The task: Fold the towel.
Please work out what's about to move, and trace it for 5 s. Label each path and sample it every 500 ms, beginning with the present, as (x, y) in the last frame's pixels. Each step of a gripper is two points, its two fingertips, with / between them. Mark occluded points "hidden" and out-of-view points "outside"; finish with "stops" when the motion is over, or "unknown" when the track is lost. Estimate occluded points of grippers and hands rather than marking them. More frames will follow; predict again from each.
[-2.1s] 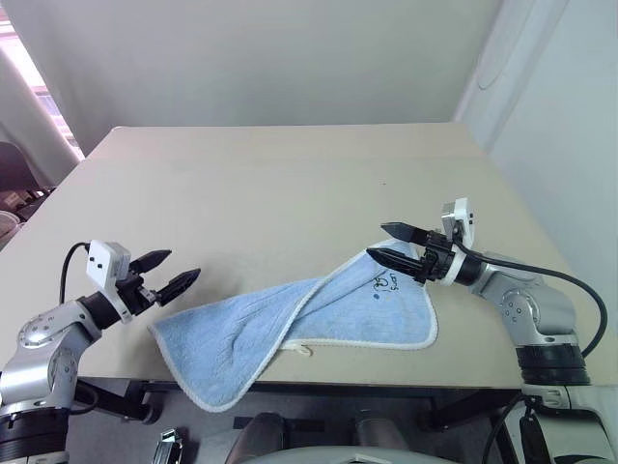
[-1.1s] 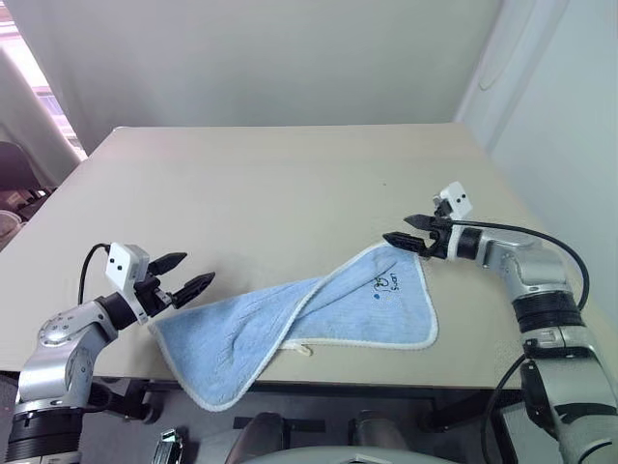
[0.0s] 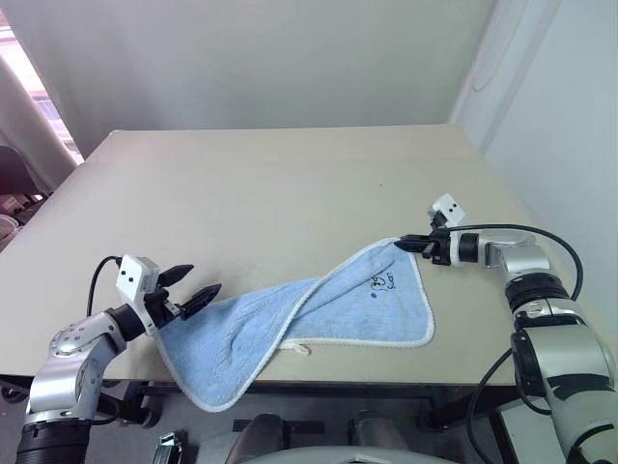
light blue towel: (294, 322) (297, 287) (311, 261) (323, 244) (328, 236) (336, 212) (333, 210) (334, 210) (334, 210) (327, 204) (301, 192)
left gripper: (194, 266)/(222, 284) (189, 262)/(217, 280) (209, 260)/(236, 284) (233, 256)/(258, 287) (267, 270)/(286, 308) (287, 294)/(304, 333) (307, 289)/(322, 326) (316, 302)/(324, 334) (312, 309)/(315, 313) (270, 274)/(272, 277) (179, 182)/(180, 184)
right gripper: (399, 239)/(394, 243) (399, 173)/(395, 176) (402, 146)/(399, 149) (404, 127)/(402, 130) (405, 117)/(403, 120) (405, 84)/(403, 87) (396, 81)/(395, 84) (399, 83)/(397, 86) (399, 86)/(397, 89) (405, 94)/(403, 97) (428, 111)/(426, 114)

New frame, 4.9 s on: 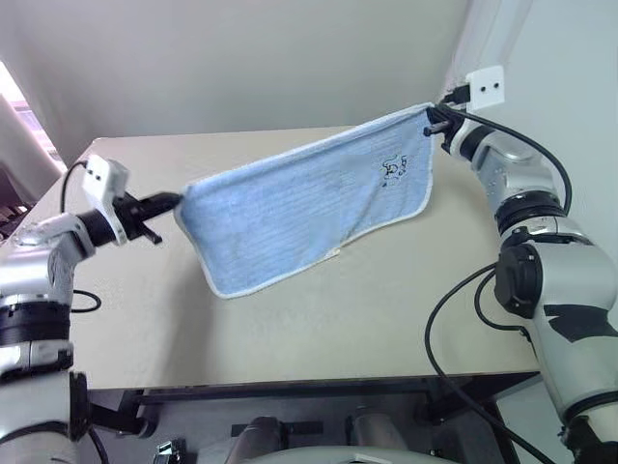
light blue towel: (302, 199) (298, 162) (286, 160) (289, 224) (287, 276) (287, 291) (287, 281) (288, 276) stops
left gripper: (182, 196)/(182, 199) (169, 123)/(171, 126) (155, 124)/(157, 127) (149, 218)/(150, 220) (129, 297)/(130, 299) (128, 300)/(129, 302) (154, 266)/(154, 269) (168, 254)/(174, 257) (155, 240)/(180, 255) (149, 230)/(175, 246) (193, 256)/(214, 278)
right gripper: (429, 108)/(427, 111) (426, 123)/(424, 126) (415, 133)/(413, 136) (421, 222)/(418, 225) (430, 290)/(426, 295) (430, 287)/(426, 292) (408, 262)/(405, 266) (397, 249)/(393, 253) (398, 241)/(390, 248) (407, 237)/(404, 230) (402, 290)/(399, 271)

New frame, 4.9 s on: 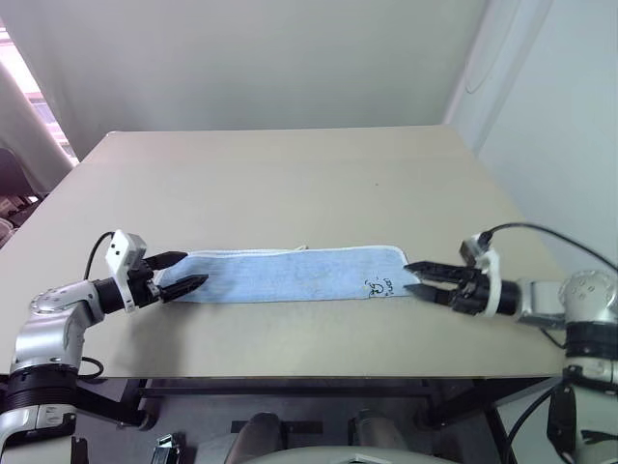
light blue towel: (289, 276) (288, 276) (284, 276) (283, 276) (298, 275) (300, 274) (288, 274) (280, 274) (275, 275) (271, 275) (267, 277)
left gripper: (187, 254)/(209, 276) (210, 261)/(230, 282) (212, 259)/(233, 280) (211, 259)/(231, 280) (207, 260)/(228, 280) (205, 261)/(226, 281) (202, 263)/(224, 282) (200, 266)/(223, 285) stops
right gripper: (404, 286)/(403, 267) (397, 301)/(388, 281) (396, 293)/(383, 270) (392, 282)/(384, 270) (412, 269)/(409, 266) (395, 258)/(392, 255) (331, 270)/(328, 268) (299, 284)/(297, 282) (289, 288)/(286, 286) (282, 293)/(279, 293) (268, 261)/(268, 283)

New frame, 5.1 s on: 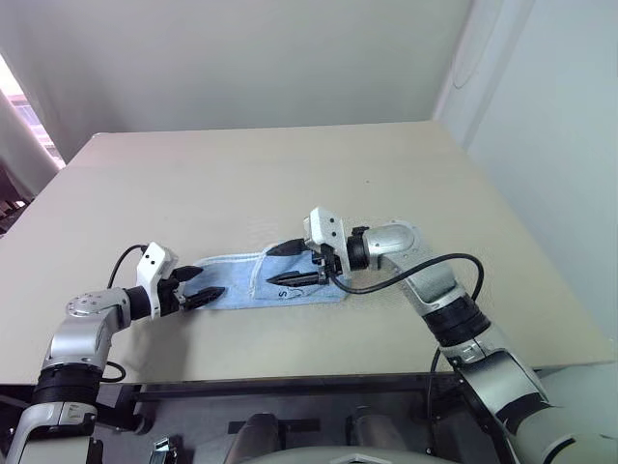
left gripper: (204, 269)/(226, 289) (227, 235)/(246, 259) (281, 256)/(282, 259) (287, 278)/(288, 280) (277, 280)/(279, 281) (233, 286)/(238, 283) (186, 298)/(194, 290) (184, 301)/(191, 290) (182, 304)/(188, 289) (183, 306)/(189, 290) (185, 308)/(190, 296)
right gripper: (266, 253)/(266, 280) (300, 253)/(295, 273) (300, 255)/(299, 258) (304, 269)/(303, 272) (303, 270)/(301, 275) (296, 259)/(290, 277) (292, 252)/(283, 278) (293, 253)/(284, 278) (294, 254)/(285, 278) stops

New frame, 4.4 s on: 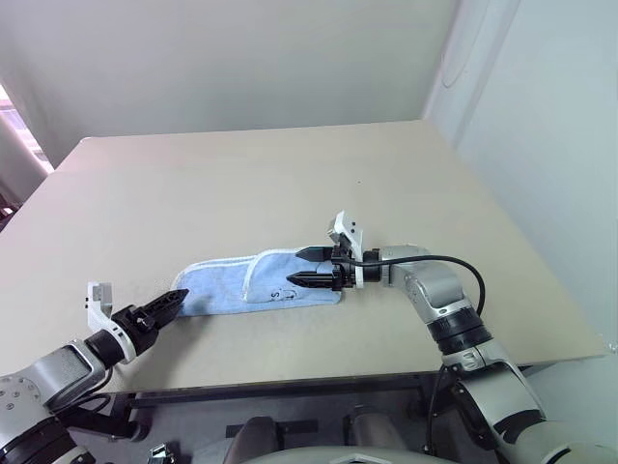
light blue towel: (259, 282) (259, 282) (259, 282) (259, 282) (259, 283) (259, 284) (262, 284) (266, 282) (269, 282) (269, 281) (274, 277)
left gripper: (182, 305)/(189, 289) (184, 307)/(190, 295) (186, 309)/(190, 301) (189, 310)/(192, 306) (185, 314)/(188, 301) (182, 317)/(184, 296) (177, 315)/(183, 295) (179, 311)/(188, 293) (183, 307)/(188, 299) (181, 289)/(183, 286) (192, 259)/(194, 258)
right gripper: (295, 254)/(286, 278) (297, 255)/(288, 279) (299, 256)/(290, 280) (301, 257)/(292, 281) (301, 258)/(292, 282) (301, 258)/(293, 282) (303, 260)/(294, 283) (307, 261)/(296, 283) (310, 258)/(298, 279) (309, 250)/(298, 270) (315, 240)/(306, 258)

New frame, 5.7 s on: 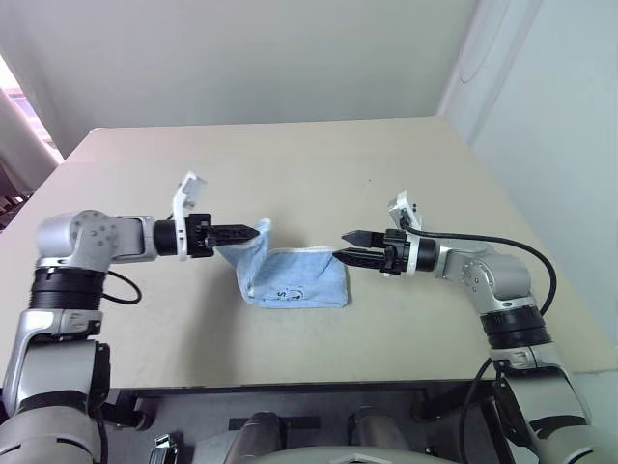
light blue towel: (289, 272) (300, 276) (305, 276) (303, 276) (300, 275) stops
left gripper: (258, 234)/(260, 232) (312, 261)/(313, 259) (331, 282)/(333, 282) (318, 267)/(324, 272) (259, 232)/(265, 246) (267, 240)/(271, 248) (281, 248)/(283, 250) (309, 253)/(311, 255) (319, 245)/(322, 249) (303, 218)/(310, 233) (286, 232)/(287, 234)
right gripper: (341, 237)/(332, 253) (351, 241)/(339, 257) (355, 243)/(342, 258) (355, 246)/(343, 261) (347, 245)/(334, 262) (339, 244)/(327, 263) (332, 244)/(322, 263) (334, 247)/(323, 265) (335, 248)/(323, 266) (335, 236)/(323, 254) (308, 239)/(307, 242)

